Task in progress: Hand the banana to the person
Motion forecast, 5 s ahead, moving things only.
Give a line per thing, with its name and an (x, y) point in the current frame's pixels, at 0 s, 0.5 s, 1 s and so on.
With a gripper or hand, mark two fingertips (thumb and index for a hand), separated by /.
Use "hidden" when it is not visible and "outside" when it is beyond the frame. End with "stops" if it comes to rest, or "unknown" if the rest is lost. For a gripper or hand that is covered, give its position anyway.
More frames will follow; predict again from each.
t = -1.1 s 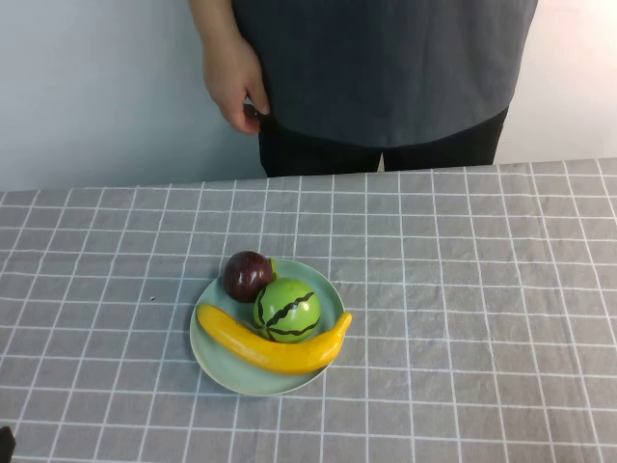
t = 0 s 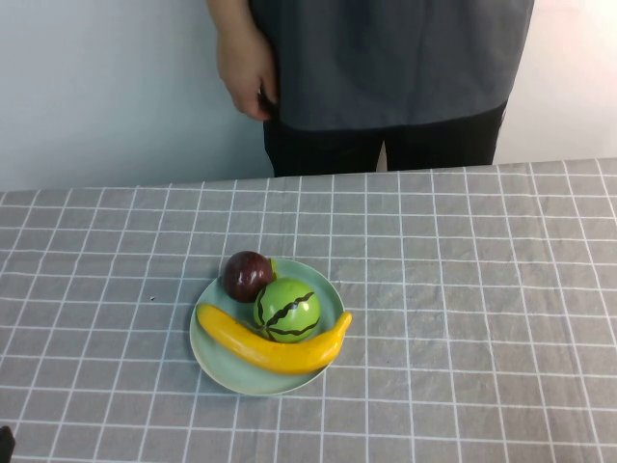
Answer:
yellow banana: (273, 349) (273, 349) (273, 349) (273, 349) (273, 349) (273, 349) (273, 349) (273, 349) (273, 349) (272, 350) (255, 290)
person's hand: (275, 101)/(267, 118) (272, 97)/(264, 114) (284, 105)/(276, 121) (282, 105)/(276, 122) (283, 105)/(276, 122) (284, 105)/(278, 122) (284, 104)/(278, 121) (283, 102)/(276, 120) (286, 105)/(278, 121) (286, 105)/(279, 122) (264, 88)/(281, 106)
robot's left gripper: outside outside outside (19, 392)/(19, 392) (120, 388)/(120, 388) (190, 377)/(190, 377) (226, 342)/(223, 356) (228, 323)/(213, 357) (241, 307)/(224, 340) (244, 328)/(229, 358) (228, 337)/(216, 360)

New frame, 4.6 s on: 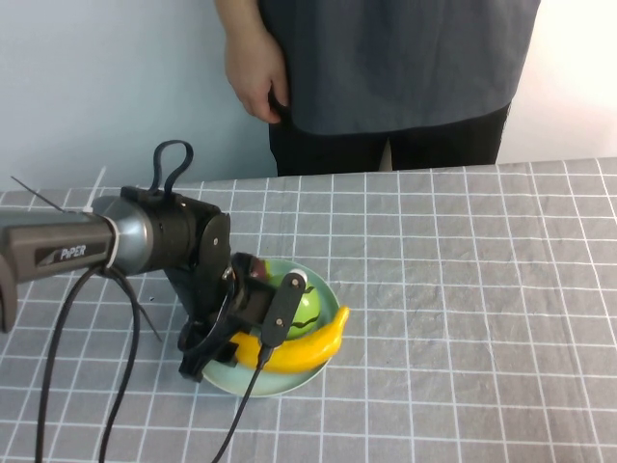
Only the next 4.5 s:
yellow banana: (272, 350) (251, 275) (229, 200) (213, 138) (216, 130) (215, 123) (214, 118) (226, 100) (239, 78) (238, 73)
small green striped watermelon: (287, 308) (293, 315) (298, 322) (295, 335) (262, 363) (249, 365) (282, 353) (296, 339) (305, 326) (297, 341)
dark purple mangosteen: (247, 278) (242, 280) (237, 282) stops
person's hand: (286, 105)/(279, 122) (258, 83)/(282, 102) (230, 61)/(286, 83) (212, 39)/(284, 72) (235, 29)/(273, 90) (250, 53)/(290, 99) (255, 63)/(292, 102) (265, 54)/(296, 105) (278, 41)/(299, 108) (279, 37)/(296, 108)
robot's left gripper: (240, 335)/(228, 359) (228, 325)/(217, 349) (210, 221)/(226, 245) (175, 170)/(200, 189) (180, 163)/(209, 184) (73, 118)/(142, 146) outside outside outside outside

